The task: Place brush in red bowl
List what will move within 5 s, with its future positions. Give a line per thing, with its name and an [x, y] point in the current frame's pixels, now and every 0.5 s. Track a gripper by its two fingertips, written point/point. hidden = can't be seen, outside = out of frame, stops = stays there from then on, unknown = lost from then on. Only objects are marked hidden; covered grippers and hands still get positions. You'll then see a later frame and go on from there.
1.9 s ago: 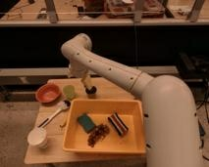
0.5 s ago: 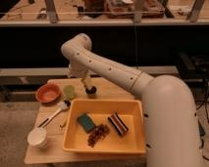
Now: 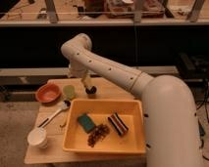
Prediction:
robot's right gripper: [89, 88]/[71, 77] [89, 88]/[71, 77] [85, 90]/[66, 79] [79, 92]/[60, 81] [73, 95]/[55, 83] [69, 98]/[52, 86] [69, 101]/[53, 90] [70, 101]/[53, 90] [70, 102]/[53, 90] [70, 100]/[53, 88] [69, 102]/[52, 91]

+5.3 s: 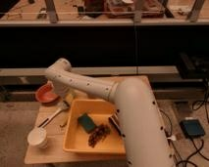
robot's right gripper: [71, 104]/[54, 93] [72, 105]/[57, 94] [72, 106]/[56, 95] [71, 105]/[59, 98] [69, 105]/[60, 99] [69, 107]/[56, 99] [70, 108]/[56, 100] [69, 109]/[56, 101] [67, 108]/[58, 103] [66, 105]/[61, 102] [65, 102]/[62, 100]

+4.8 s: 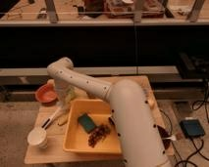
white dish brush: [56, 114] [56, 116] [54, 113] [51, 109] [48, 102] [46, 92] [46, 89] [46, 89] [46, 89] [46, 91] [47, 91]
robot's right gripper: [64, 102]/[62, 100] [66, 104]/[63, 102] [64, 100]/[62, 98] [64, 98]/[62, 95] [62, 89]/[59, 87] [59, 81]/[57, 78] [60, 79]/[58, 77] [60, 80]/[58, 78] [60, 81]/[58, 77] [63, 86]/[55, 74] [66, 88]/[56, 73]

